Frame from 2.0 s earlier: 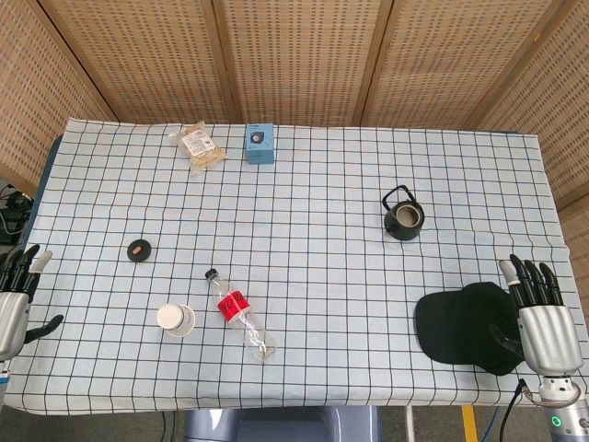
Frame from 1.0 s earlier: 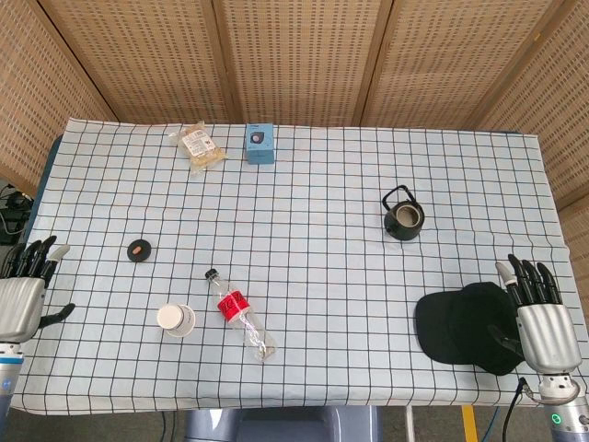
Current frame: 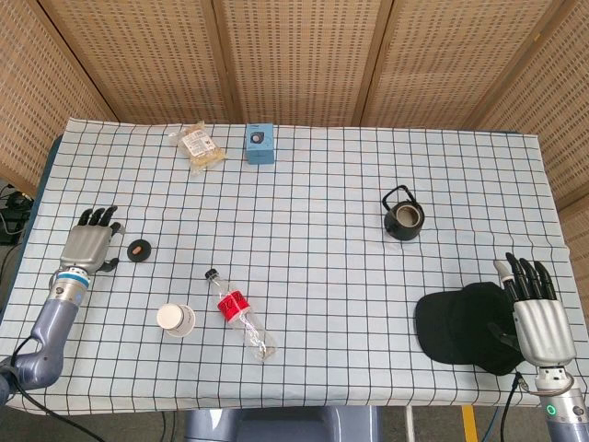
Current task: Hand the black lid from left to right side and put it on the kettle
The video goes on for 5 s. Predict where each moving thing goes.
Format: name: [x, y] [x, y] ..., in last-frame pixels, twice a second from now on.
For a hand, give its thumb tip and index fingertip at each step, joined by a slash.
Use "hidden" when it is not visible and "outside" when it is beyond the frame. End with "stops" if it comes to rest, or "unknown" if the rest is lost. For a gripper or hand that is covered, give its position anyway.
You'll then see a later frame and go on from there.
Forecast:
black round lid: [139, 250] [139, 250] [139, 250] [143, 250] [169, 231] [238, 224] [285, 229] [291, 238] stops
left robot hand: [117, 261]/[123, 231] [127, 262]/[133, 233] [133, 263]/[138, 235] [137, 262]/[143, 235] [163, 244]/[172, 216] [230, 236]/[244, 208] [276, 241]/[291, 213] [277, 245]/[297, 200] [196, 234]/[207, 175] [109, 259]/[102, 195] [88, 280]/[75, 214]
right robot hand: [491, 324]/[496, 262] [492, 323]/[499, 262] [492, 323]/[500, 262] [493, 323]/[500, 262] [500, 321]/[512, 257] [513, 315]/[531, 250] [529, 317]/[550, 247] [527, 314]/[550, 248] [514, 314]/[531, 250] [454, 300]/[460, 241] [363, 276]/[353, 228]

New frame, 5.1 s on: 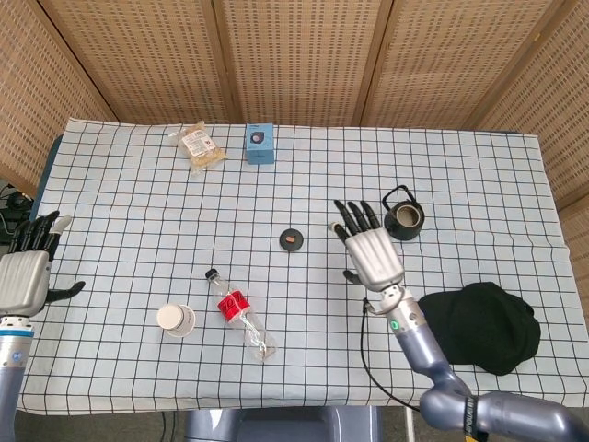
black round lid: [291, 240] [291, 240] [291, 240] [291, 240] [291, 240] [291, 241] [291, 241] [304, 233] [336, 216] [397, 207] [407, 211]
left robot hand: [84, 284]/[70, 218] [89, 283]/[77, 218] [91, 282]/[78, 217] [91, 280]/[77, 216] [92, 280]/[79, 216] [94, 279]/[81, 216] [96, 281]/[87, 218] [99, 283]/[90, 219] [101, 285]/[93, 221] [104, 289]/[98, 224] [107, 290]/[101, 226]
right robot hand: [345, 272]/[331, 226] [313, 263]/[302, 226] [309, 262]/[297, 225] [298, 262]/[288, 223] [295, 259]/[285, 223] [293, 256]/[285, 224] [293, 255]/[284, 224] [305, 248]/[298, 216] [337, 232]/[330, 198] [399, 224]/[394, 190] [409, 227]/[403, 192]

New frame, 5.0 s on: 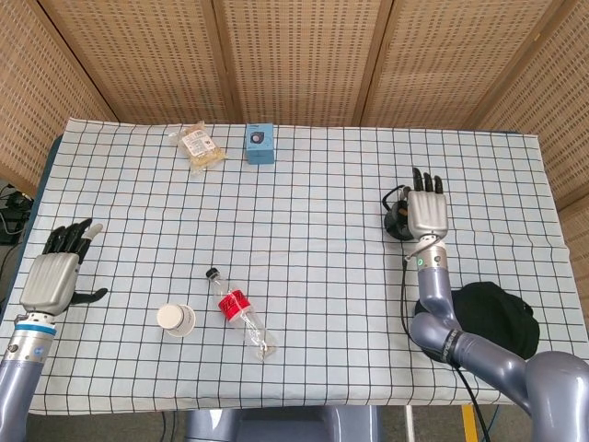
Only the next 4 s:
left robot hand: [107, 290]/[101, 226] [107, 292]/[103, 227] [107, 293]/[105, 229] [109, 294]/[106, 231] [110, 296]/[109, 233] [110, 296]/[108, 232] [107, 295]/[104, 230] [97, 292]/[90, 228] [84, 303]/[74, 240]
right robot hand: [409, 227]/[403, 192] [412, 227]/[408, 192] [415, 227]/[413, 193] [413, 230]/[410, 197] [414, 240]/[410, 210] [412, 243]/[408, 214] [409, 247]/[408, 211] [418, 273]/[423, 218] [440, 299]/[448, 239]

